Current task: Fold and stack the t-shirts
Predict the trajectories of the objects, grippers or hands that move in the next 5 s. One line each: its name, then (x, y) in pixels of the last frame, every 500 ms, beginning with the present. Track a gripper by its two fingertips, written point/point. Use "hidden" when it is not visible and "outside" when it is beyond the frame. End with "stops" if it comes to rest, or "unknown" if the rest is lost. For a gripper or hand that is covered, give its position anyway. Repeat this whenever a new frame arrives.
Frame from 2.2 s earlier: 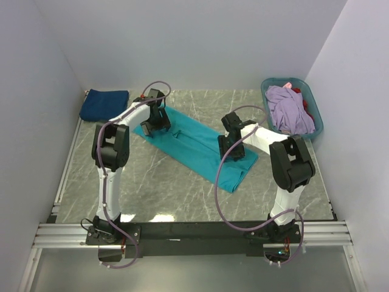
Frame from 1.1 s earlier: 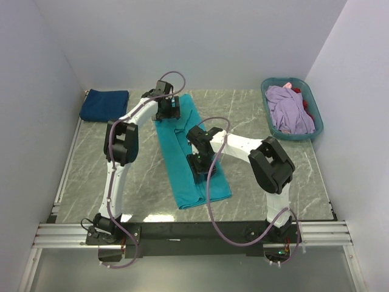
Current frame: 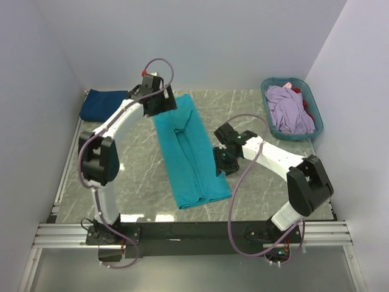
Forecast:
teal t-shirt: (190, 151) (190, 151) (190, 151) (190, 151) (190, 151) (189, 151) (187, 146) (183, 134) (182, 132) stops
robot's left gripper: (160, 113)/(177, 108) (155, 191)/(174, 187) (161, 204)/(178, 201) (169, 201)/(183, 199) (172, 205)/(181, 205) (177, 206)/(177, 206) (176, 191)/(176, 191) (162, 151)/(162, 151) (157, 139)/(157, 139) (157, 137)/(158, 137) (147, 127)/(163, 122)
robot's right gripper: (217, 175)/(225, 175) (226, 191)/(233, 191) (227, 192)/(228, 192) (227, 192)/(227, 192) (227, 193)/(227, 193) (227, 193)/(227, 193) (219, 168)/(219, 168) (206, 135)/(206, 135) (203, 125)/(203, 125) (200, 129)/(200, 129) (198, 126)/(203, 127)

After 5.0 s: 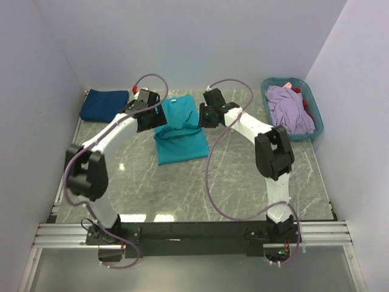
teal t-shirt: (181, 130) (180, 130) (180, 131) (179, 136) (177, 142) stops
robot's left gripper: (147, 128)/(163, 123) (166, 151)/(169, 150) (168, 160)/(171, 159) (164, 171)/(167, 170) (154, 155)/(161, 152) (157, 141)/(161, 139) (143, 137)/(157, 131) (143, 148)/(158, 147) (145, 143)/(155, 142) (142, 142)/(151, 140) (139, 138)/(152, 132)
robot's right gripper: (198, 126)/(203, 127) (180, 136)/(181, 136) (177, 138)/(177, 138) (183, 122)/(185, 122) (186, 136)/(189, 137) (186, 150)/(189, 150) (186, 152)/(189, 152) (186, 152)/(189, 153) (189, 155)/(191, 156) (189, 155)/(191, 156) (189, 147)/(192, 148)

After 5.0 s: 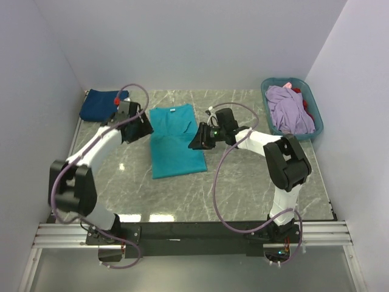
teal t-shirt: (177, 142) (177, 142) (177, 142) (177, 142) (178, 143) (178, 143) (178, 143) (179, 143) (179, 143) (179, 143) (184, 159)
robot's left gripper: (139, 139)/(152, 132) (157, 158)/(163, 154) (148, 161)/(158, 154) (154, 174)/(161, 169) (146, 179)/(160, 172) (155, 179)/(165, 176) (155, 182)/(164, 179) (161, 180)/(162, 180) (162, 180)/(162, 180) (162, 180)/(162, 180) (161, 192)/(161, 192)
robot's right gripper: (189, 147)/(192, 148) (192, 158)/(195, 159) (197, 160)/(200, 162) (199, 166)/(201, 168) (203, 164)/(208, 166) (203, 163)/(211, 164) (206, 163)/(214, 164) (203, 166)/(210, 166) (204, 170)/(211, 170) (206, 171)/(207, 171) (212, 183)/(212, 183)

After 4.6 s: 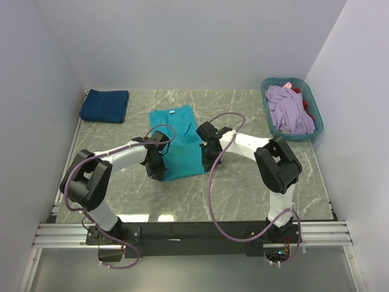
teal t-shirt: (179, 143) (186, 164) (186, 164) (184, 156) (183, 150) (183, 145) (184, 144) (184, 143) stops
robot's left gripper: (162, 180)/(162, 180) (163, 201)/(163, 201) (167, 194)/(167, 194) (158, 169)/(159, 169) (155, 146)/(155, 146) (159, 136)/(159, 136) (160, 135)/(161, 135) (153, 134)/(167, 129) (160, 127)/(170, 124) (164, 127)/(170, 124) (165, 124)/(173, 120)
robot's right gripper: (206, 171)/(206, 171) (217, 191)/(217, 191) (219, 177)/(219, 177) (208, 149)/(208, 149) (203, 133)/(203, 133) (201, 125)/(201, 125) (203, 129)/(203, 129) (203, 127)/(208, 128) (192, 123)/(197, 124) (192, 123)/(194, 125) (201, 118)/(203, 121)

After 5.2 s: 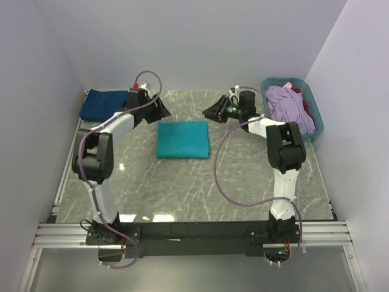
robot's left gripper: (162, 118)/(170, 114) (161, 147)/(163, 145) (157, 156)/(159, 155) (160, 122)/(162, 121) (158, 128)/(160, 126) (129, 112)/(141, 103) (111, 154)/(128, 142) (113, 158)/(127, 144) (114, 159)/(128, 145) (117, 161)/(130, 147) (120, 161)/(133, 147)
robot's right gripper: (202, 113)/(204, 116) (197, 146)/(198, 148) (204, 151)/(205, 153) (206, 150)/(208, 151) (206, 152)/(208, 154) (183, 146)/(189, 145) (150, 156)/(157, 148) (157, 166)/(162, 158) (160, 161)/(163, 155) (161, 164)/(163, 158) (162, 162)/(162, 162)

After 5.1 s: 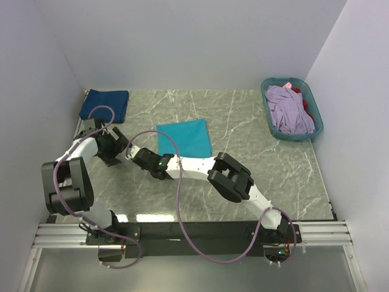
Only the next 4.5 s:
teal t-shirt: (184, 141) (184, 141) (184, 141) (184, 141) (184, 141) (184, 141) (183, 141) (178, 138) (162, 128) (148, 119)
robot's left gripper: (121, 161)/(134, 147) (142, 159)/(153, 145) (159, 155)/(166, 140) (155, 158)/(160, 142) (159, 151)/(165, 135) (162, 154)/(168, 139) (164, 152)/(166, 146) (163, 145)/(163, 145) (142, 125)/(143, 125) (120, 108)/(121, 108)
robot's right gripper: (162, 162)/(162, 162) (162, 154)/(162, 154) (165, 153)/(165, 153) (166, 154)/(166, 154) (166, 154)/(166, 154) (166, 154)/(166, 154) (165, 153)/(165, 153) (163, 157)/(169, 152) (177, 156)/(187, 149) (199, 163)/(213, 157)

